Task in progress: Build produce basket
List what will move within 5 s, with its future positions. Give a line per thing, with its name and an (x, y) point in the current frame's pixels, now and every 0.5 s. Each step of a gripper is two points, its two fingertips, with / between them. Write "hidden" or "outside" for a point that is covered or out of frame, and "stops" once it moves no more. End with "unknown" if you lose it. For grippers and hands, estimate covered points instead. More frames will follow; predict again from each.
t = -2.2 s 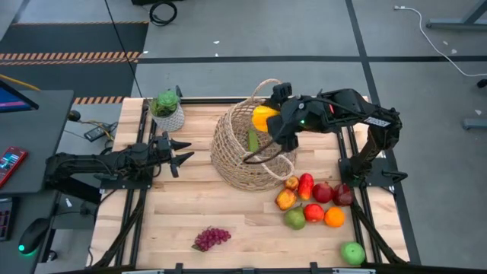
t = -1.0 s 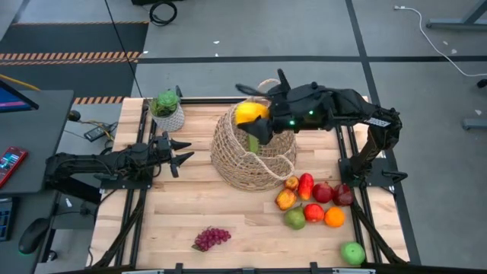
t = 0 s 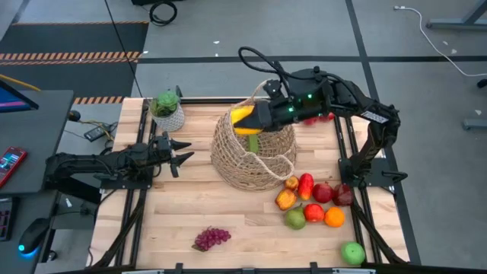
yellow bell pepper: (246, 120) (255, 130) (256, 129) (256, 127) (256, 126) (262, 125) (264, 124) (263, 122) (259, 126) (255, 132) (253, 131)
robot's right gripper: (235, 127)/(243, 130) (253, 144)/(253, 136) (256, 142)/(254, 130) (256, 145)/(250, 126) (257, 138)/(259, 121) (264, 139)/(263, 120) (267, 138)/(266, 118) (264, 131)/(262, 112) (259, 136)/(255, 118) (255, 141)/(252, 124) (254, 141)/(252, 125)

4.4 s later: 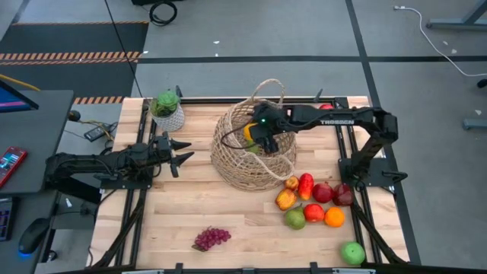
yellow bell pepper: (255, 132) (253, 131) (252, 131) (250, 130) (268, 140) (265, 149) stops
robot's right gripper: (256, 141)/(252, 124) (254, 141)/(252, 124) (251, 139)/(250, 122) (250, 138)/(251, 122) (253, 140)/(255, 122) (253, 135)/(254, 115) (255, 132)/(256, 111) (272, 137)/(277, 115) (263, 188)/(262, 161) (269, 230)/(269, 203) (282, 235)/(287, 214)

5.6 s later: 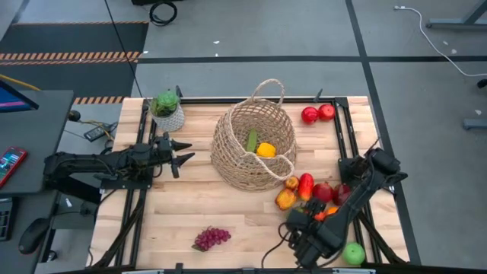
green pear: (295, 218) (295, 218) (295, 218) (293, 220) (278, 218) (264, 216) (247, 214) (236, 204) (244, 179) (256, 153) (263, 131)
robot's right gripper: (292, 228)/(303, 209) (290, 225)/(301, 208) (287, 225)/(296, 209) (284, 228)/(291, 213) (280, 223)/(287, 209) (265, 224)/(270, 209) (241, 219)/(244, 202) (230, 213)/(229, 193) (244, 184)/(244, 164) (253, 159)/(258, 139) (257, 140)/(263, 121)

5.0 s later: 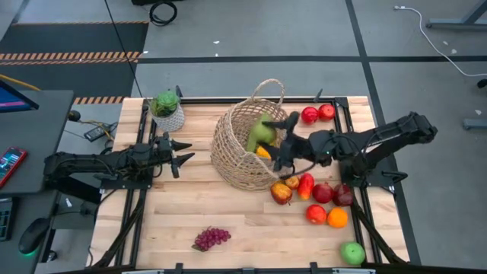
green pear: (263, 131) (266, 122) (270, 113) (272, 110) (272, 113) (263, 126) (261, 124) (258, 128) (254, 132) (251, 137) (250, 143)
robot's right gripper: (257, 140)/(263, 121) (259, 129)/(262, 113) (265, 121)/(266, 108) (264, 119)/(271, 103) (264, 115)/(276, 101) (254, 124)/(263, 119) (254, 118)/(260, 117) (253, 123)/(260, 123) (243, 133)/(251, 134) (243, 130)/(251, 131) (240, 142)/(249, 141)

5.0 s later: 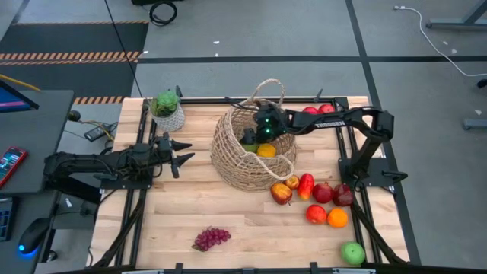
green pear: (250, 143) (249, 144) (240, 156) stops
robot's right gripper: (240, 142)/(249, 141) (236, 143)/(245, 140) (240, 137)/(246, 136) (258, 133)/(256, 123) (266, 171)/(262, 147) (263, 205)/(261, 177) (260, 237)/(258, 211) (272, 243)/(277, 223) (286, 216)/(298, 201) (280, 210)/(294, 195) (272, 199)/(286, 185)

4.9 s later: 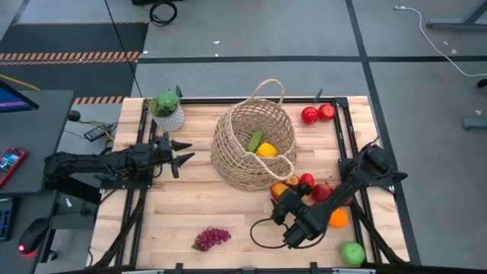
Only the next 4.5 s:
red-yellow pear: (281, 193) (280, 193) (267, 203) (255, 214) (259, 202) (264, 156) (262, 144) (262, 132) (262, 126) (262, 121)
robot's right gripper: (272, 199)/(287, 184) (274, 200)/(288, 187) (273, 203)/(285, 190) (252, 224)/(258, 204) (258, 212)/(261, 188) (260, 167)/(268, 148) (255, 156)/(263, 139) (257, 142)/(264, 122) (262, 136)/(260, 118) (265, 127)/(258, 117)

